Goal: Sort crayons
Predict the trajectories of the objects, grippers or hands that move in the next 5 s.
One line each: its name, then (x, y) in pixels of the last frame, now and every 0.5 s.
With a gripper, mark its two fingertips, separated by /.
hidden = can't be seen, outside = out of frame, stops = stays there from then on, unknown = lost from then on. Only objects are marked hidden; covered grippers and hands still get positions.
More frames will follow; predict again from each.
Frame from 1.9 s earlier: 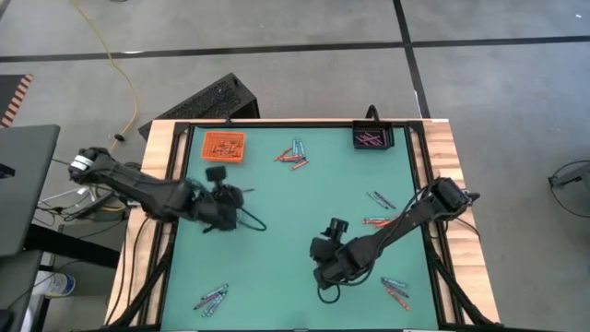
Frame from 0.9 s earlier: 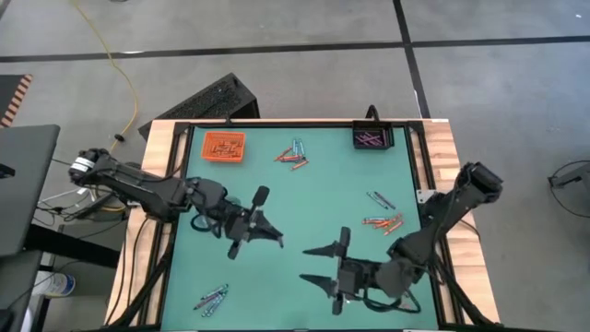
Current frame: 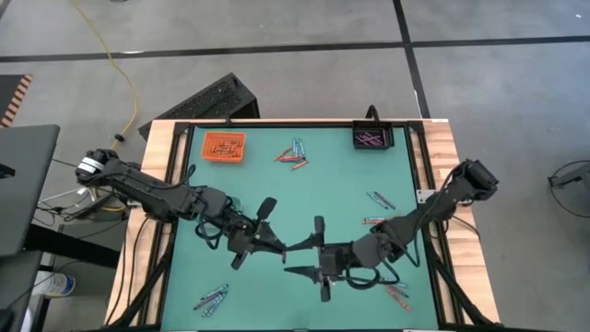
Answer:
purple crayon: (284, 255) (284, 255) (290, 244) (304, 218) hidden hidden hidden hidden hidden hidden (371, 136)
robot's left gripper: (286, 250)/(286, 250) (286, 250)/(286, 250) (289, 243)/(286, 248) (277, 209)/(274, 220) (271, 199)/(268, 211) (269, 200)/(267, 211) (269, 204)/(266, 215) (268, 205)/(265, 216) (265, 205)/(263, 217) (261, 217)/(258, 228) (259, 212)/(257, 224)
robot's right gripper: (284, 267)/(283, 249) (281, 257)/(280, 250) (281, 247)/(281, 247) (297, 202)/(297, 202) (331, 155)/(331, 155) (360, 130)/(360, 130) (366, 130)/(366, 130) (368, 132)/(368, 130) (363, 134)/(367, 125) (349, 157)/(351, 148) (341, 199)/(340, 191)

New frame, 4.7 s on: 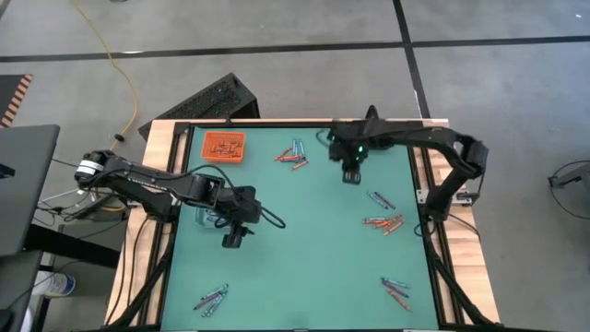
robot's right gripper: (344, 172)/(345, 164) (340, 218)/(338, 210) (339, 240)/(337, 231) (337, 240)/(335, 231) (334, 242)/(333, 233) (335, 245)/(333, 237) (334, 248)/(332, 239) (339, 271)/(336, 262) (359, 277)/(357, 268) (363, 261)/(363, 252) (348, 227)/(348, 218)

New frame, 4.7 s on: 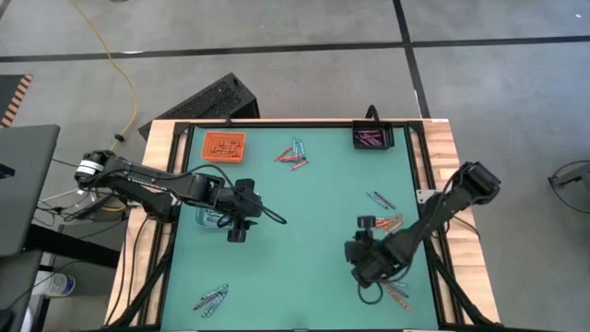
robot's right gripper: (354, 246)/(354, 237) (346, 219)/(347, 211) (354, 213)/(355, 206) (362, 214)/(364, 207) (365, 206)/(368, 200) (369, 195)/(373, 190) (368, 199)/(371, 195) (366, 198)/(367, 197) (354, 195)/(354, 195) stops

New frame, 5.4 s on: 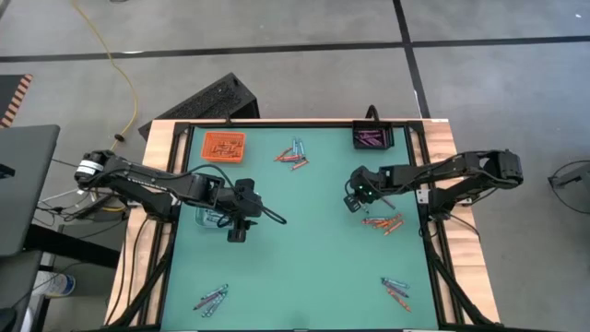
blue crayon: (378, 200) (378, 200) hidden hidden (334, 186) (317, 197) (310, 204) (307, 209) (303, 215) (304, 215) (261, 214)
robot's left gripper: (259, 210)/(258, 222) (259, 210)/(258, 222) (259, 210)/(258, 222) (260, 210)/(259, 222) (266, 210)/(266, 221) (278, 212)/(278, 224) (312, 204)/(314, 217) (314, 202)/(316, 216) (314, 205)/(315, 217) (311, 216)/(312, 217) (242, 208)/(242, 209)
robot's right gripper: (354, 195)/(354, 195) (353, 197)/(353, 197) (353, 195)/(353, 195) (345, 184)/(345, 184) (332, 184)/(332, 184) (317, 196)/(317, 196) (315, 212)/(315, 212) (315, 215)/(315, 215) (303, 215)/(303, 215) (303, 213)/(303, 207) (316, 211)/(317, 193)

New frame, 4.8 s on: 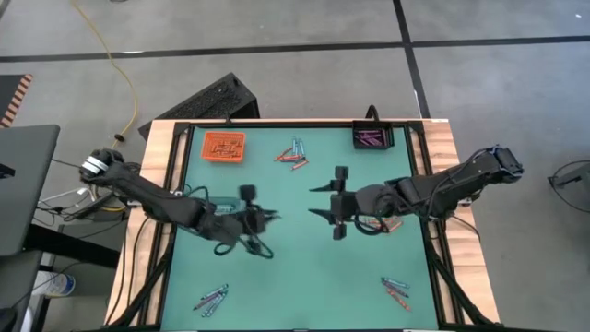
blue crayon: (276, 215) (239, 212) (222, 210) stops
blue crayon: (215, 291) (215, 291) (215, 291) (215, 291) (215, 291) hidden hidden hidden hidden (215, 264) (215, 264)
blue crayon: (218, 303) (218, 303) (218, 303) (218, 303) (218, 303) hidden hidden hidden hidden (237, 278) (237, 278)
robot's left gripper: (279, 214)/(279, 215) (223, 210)/(223, 210) (216, 212)/(217, 215) (216, 207)/(218, 214) (224, 270)/(225, 279) (228, 287)/(230, 295) (226, 281)/(228, 289) (226, 280)/(228, 288) (227, 275)/(228, 276) (230, 268)/(230, 268) (231, 268)/(231, 268)
robot's right gripper: (309, 208)/(309, 190) (319, 220)/(319, 204) (323, 235)/(322, 219) (325, 240)/(323, 224) (331, 252)/(327, 236) (327, 258)/(323, 243) (331, 266)/(326, 250) stops

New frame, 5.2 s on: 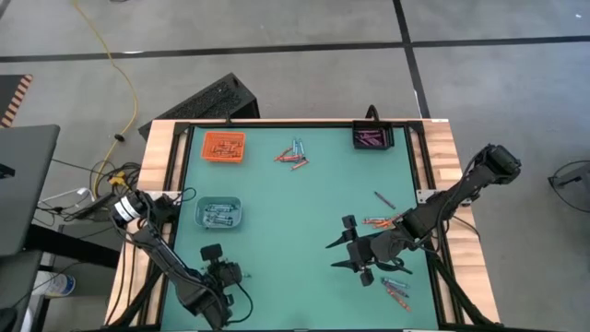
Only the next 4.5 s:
blue crayon: (237, 278) hidden hidden hidden hidden hidden hidden hidden (219, 218) (219, 218)
robot's left gripper: (230, 267)/(230, 267) (241, 272)/(241, 277) (244, 271)/(243, 275) (246, 268)/(246, 268) (229, 235)/(229, 235) (220, 216)/(220, 216) (218, 211)/(218, 216) (219, 230)/(219, 239) (218, 262)/(220, 271) (215, 262)/(218, 271)

